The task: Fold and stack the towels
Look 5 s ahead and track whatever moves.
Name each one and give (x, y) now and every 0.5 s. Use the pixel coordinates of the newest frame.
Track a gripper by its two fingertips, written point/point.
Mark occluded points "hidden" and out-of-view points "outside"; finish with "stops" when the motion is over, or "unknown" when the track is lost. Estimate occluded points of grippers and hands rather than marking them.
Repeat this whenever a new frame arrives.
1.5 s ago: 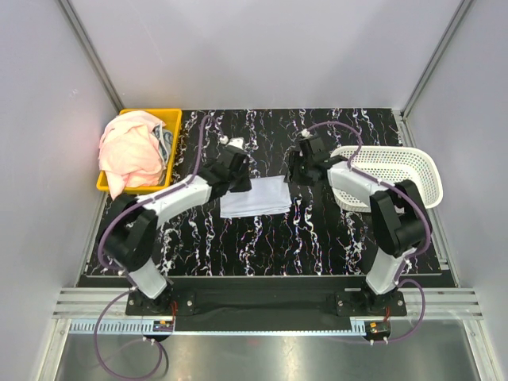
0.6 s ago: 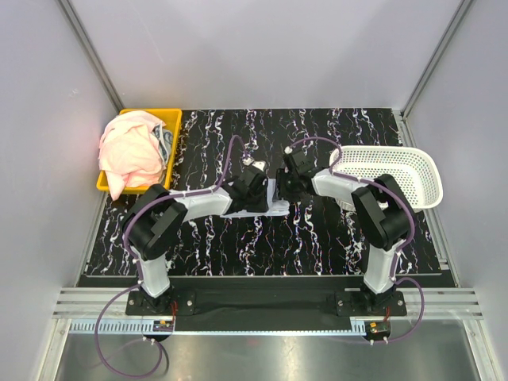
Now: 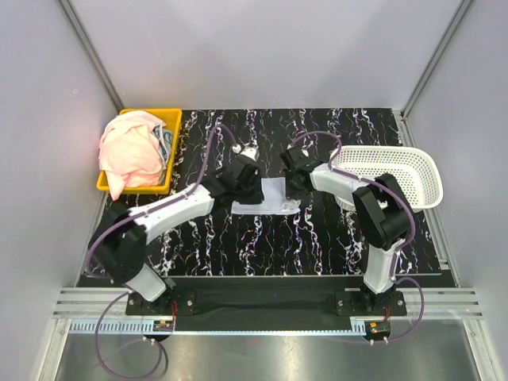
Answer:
light blue towel: (264, 196) (297, 187) (331, 177) (351, 173) (359, 177) (367, 185) (370, 184) (373, 184) stops
robot's left gripper: (258, 197)/(263, 198) (234, 191)/(240, 192) (220, 208)/(226, 210) (219, 212)/(225, 214) (220, 214)/(225, 216) (222, 216)/(227, 217) (221, 216)/(227, 218) (219, 215)/(225, 217) (216, 209)/(223, 210) (173, 166)/(185, 162) (144, 162)/(153, 157)
robot's right gripper: (292, 198)/(292, 198) (314, 175)/(314, 175) (355, 164)/(355, 164) (380, 166)/(380, 166) (385, 172)/(385, 172) (391, 182)/(391, 182) (394, 178)/(394, 178) (392, 172)/(409, 172) (374, 145)/(402, 152) (284, 154)/(311, 154) (272, 168)/(298, 166)

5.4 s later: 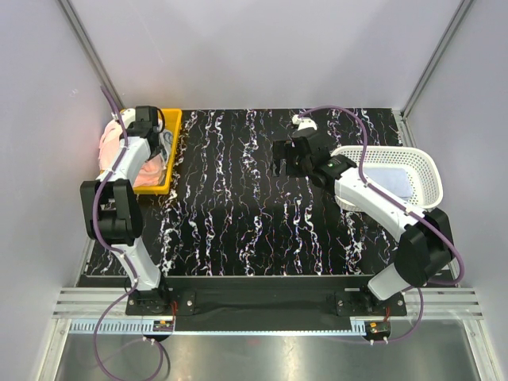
pink towel with small dark motif: (129, 151) (129, 149) (241, 193) (252, 222) (250, 224) (247, 224) stops
robot's left gripper: (148, 156)/(148, 156) (162, 143)/(162, 143) (225, 164)/(225, 164) (237, 239)/(237, 239) (202, 213)/(209, 209) (187, 187)/(192, 182) (188, 194)/(196, 187) (192, 193)/(195, 190) (196, 190)/(196, 190) stops
robot's right gripper: (273, 168)/(298, 166) (272, 166)/(297, 164) (279, 158)/(305, 158) (272, 172)/(295, 171) (244, 183)/(256, 180) (226, 196)/(232, 194) (225, 198)/(231, 196) (224, 203)/(230, 201) (221, 204)/(230, 201) (216, 207)/(228, 203) (217, 206)/(225, 203)

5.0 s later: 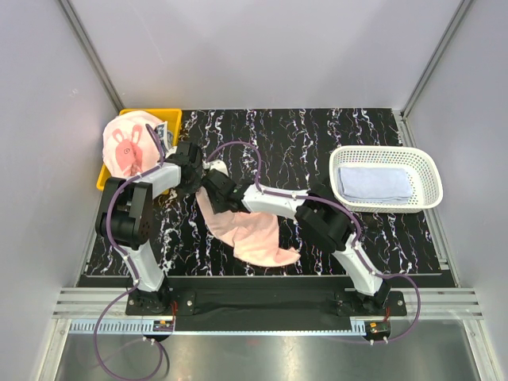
pink towel with small dark motif: (245, 225) (245, 225) (245, 225) (245, 225) (245, 225) (245, 223) (245, 222) (248, 208) (253, 188) (255, 182) (253, 176)
robot's left gripper: (196, 190)/(196, 190) (197, 190)/(197, 190) (198, 190)/(198, 190) (198, 190)/(198, 190) (198, 190)/(198, 190) (198, 189)/(198, 189) (199, 188)/(199, 188) (207, 165)/(207, 165) (211, 143)/(211, 143) (211, 134)/(211, 134) (193, 135)/(193, 135)
robot's right gripper: (217, 207)/(224, 203) (216, 206)/(223, 204) (213, 208)/(222, 205) (218, 208)/(225, 205) (221, 206)/(223, 205) (225, 203)/(229, 202) (240, 195)/(240, 195) (272, 165)/(272, 165) (279, 147)/(279, 147) (290, 132)/(290, 132) (293, 138)/(293, 138)

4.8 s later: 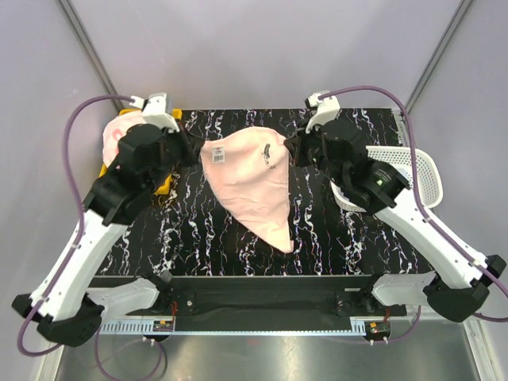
pink towel with small dark motif: (253, 179) (252, 169) (249, 161) (254, 158) (256, 159) (256, 167) (256, 175) (257, 177) (257, 181) (257, 184) (257, 186)
robot's left gripper: (202, 138)/(202, 138) (185, 120)/(185, 120) (194, 94)/(194, 94) (217, 80)/(217, 80) (219, 123)/(219, 123) (223, 151)/(223, 151) (223, 158)/(223, 158) (223, 176)/(223, 176) (220, 172)/(220, 172) (219, 180)/(219, 180) (220, 196)/(221, 195)
robot's right gripper: (287, 140)/(287, 140) (304, 125)/(304, 125) (297, 107)/(297, 107) (296, 93)/(296, 93) (292, 121)/(292, 121) (293, 150)/(293, 150) (290, 162)/(290, 162) (289, 180)/(289, 180) (290, 172)/(290, 172) (287, 188)/(287, 188) (284, 197)/(291, 198)

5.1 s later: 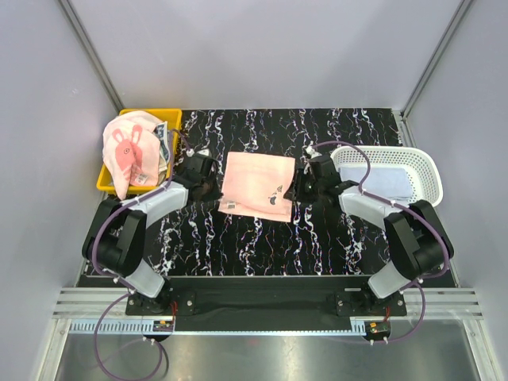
pink towel with small dark motif: (257, 187) (257, 186) (259, 187) (261, 189) (261, 189) (262, 191) (266, 196) (264, 197) (254, 203) (256, 214) (256, 214)
robot's left gripper: (219, 195)/(220, 195) (220, 197)/(223, 197) (215, 200)/(223, 198) (212, 207)/(224, 205) (215, 208)/(221, 207) (211, 213)/(214, 212) (224, 199)/(231, 199) (236, 211)/(240, 210) (223, 229)/(225, 229) (222, 213)/(229, 212) (236, 190)/(238, 189)
robot's right gripper: (285, 196)/(292, 197) (280, 210)/(288, 210) (283, 214)/(287, 214) (289, 216)/(298, 216) (292, 217)/(299, 217) (293, 219)/(294, 219) (296, 226)/(307, 225) (284, 207)/(298, 206) (269, 215)/(282, 213) (276, 221)/(289, 219) (264, 184)/(266, 184)

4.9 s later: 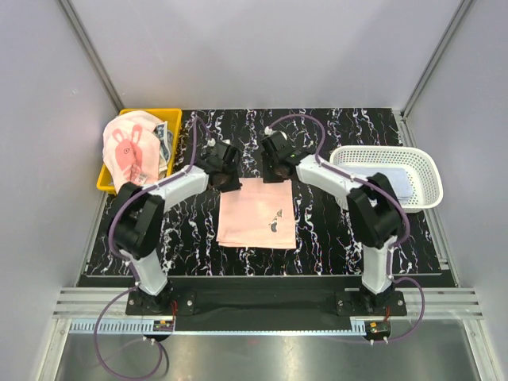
robot's left gripper: (236, 188)/(239, 188) (231, 187)/(235, 186) (230, 185)/(235, 184) (227, 184)/(233, 182) (221, 176)/(229, 174) (213, 181)/(220, 180) (211, 180)/(218, 178) stops
robot's right gripper: (265, 181)/(268, 181) (270, 186)/(272, 186) (276, 184)/(279, 184) (291, 181)/(294, 181) (292, 181)/(295, 182) (291, 177)/(295, 177) (287, 174)/(293, 175) (281, 168)/(288, 169) stops

